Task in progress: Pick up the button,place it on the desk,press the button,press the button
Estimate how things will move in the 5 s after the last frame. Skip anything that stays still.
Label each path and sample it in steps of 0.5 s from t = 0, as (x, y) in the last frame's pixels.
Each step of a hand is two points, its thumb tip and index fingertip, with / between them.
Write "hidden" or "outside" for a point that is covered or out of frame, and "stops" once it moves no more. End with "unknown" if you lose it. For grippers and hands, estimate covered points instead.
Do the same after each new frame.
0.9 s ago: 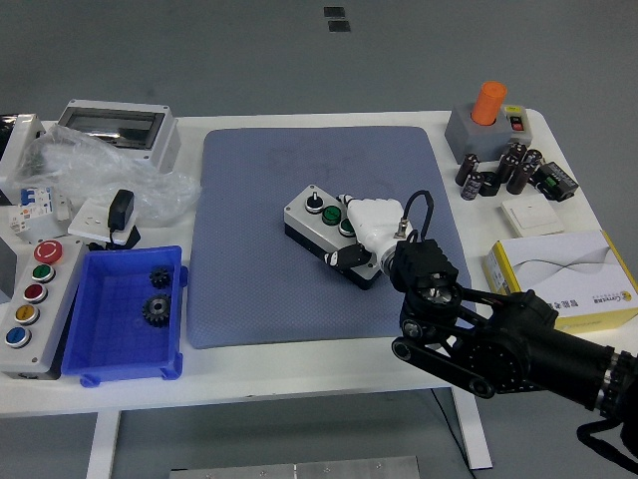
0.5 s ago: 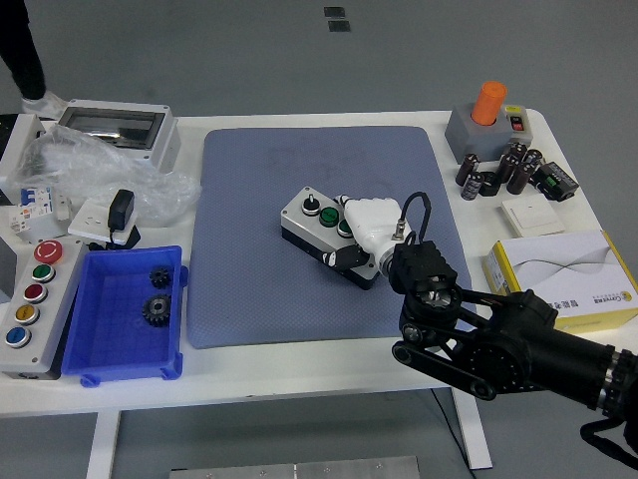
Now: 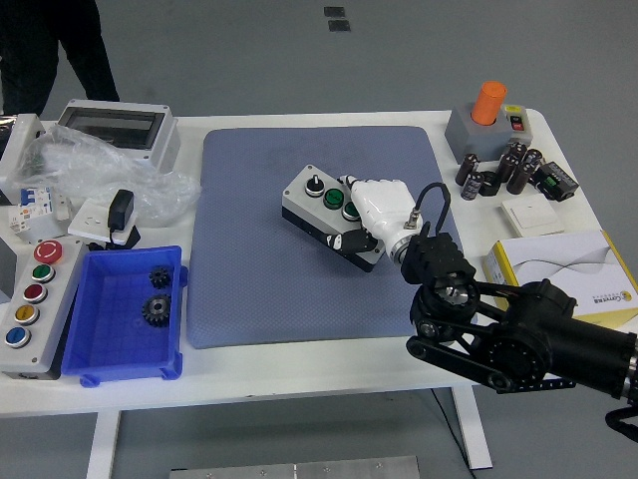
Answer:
grey four-button control box: (334, 218) (304, 228) (312, 233) (315, 241) stops
white and black robot hand: (330, 241)/(340, 180) (309, 258)/(292, 191) (319, 260)/(294, 199) (321, 267)/(296, 207) (323, 269)/(299, 210) (325, 271)/(299, 213) (324, 271)/(301, 206) (316, 263)/(304, 189) (378, 247)/(376, 169) (386, 250)/(363, 188) (376, 251)/(346, 207)
human hand on the left: outside (39, 30)/(38, 38) (99, 56)/(101, 64) (92, 36)/(90, 45) (106, 44)/(104, 52) (112, 49)/(110, 57) (113, 49)/(111, 57) (114, 48)/(112, 56) (97, 49)/(89, 56) outside outside
human hand on the right: outside outside (220, 5)/(228, 11) (287, 26)/(294, 37) (273, 37)/(278, 48) (265, 35)/(269, 44) (265, 33)/(268, 41) (265, 36)/(268, 43) (295, 17)/(295, 24) (277, 2)/(281, 8) outside

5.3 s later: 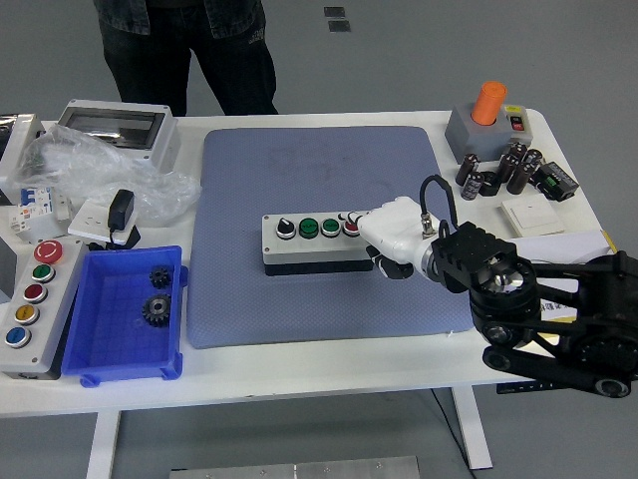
white and black robot hand: (370, 250)/(339, 217) (369, 263)/(338, 223) (372, 272)/(336, 228) (364, 257)/(329, 212) (353, 236)/(321, 191) (410, 141)/(408, 54) (546, 75)/(499, 56) (617, 77)/(545, 60) (636, 89)/(570, 51) (636, 91)/(566, 58) (636, 92)/(562, 64)
human hand on the right: outside outside (227, 2)/(245, 9) (242, 14)/(254, 24) (260, 28)/(265, 44) (190, 28)/(197, 40) outside outside outside outside outside

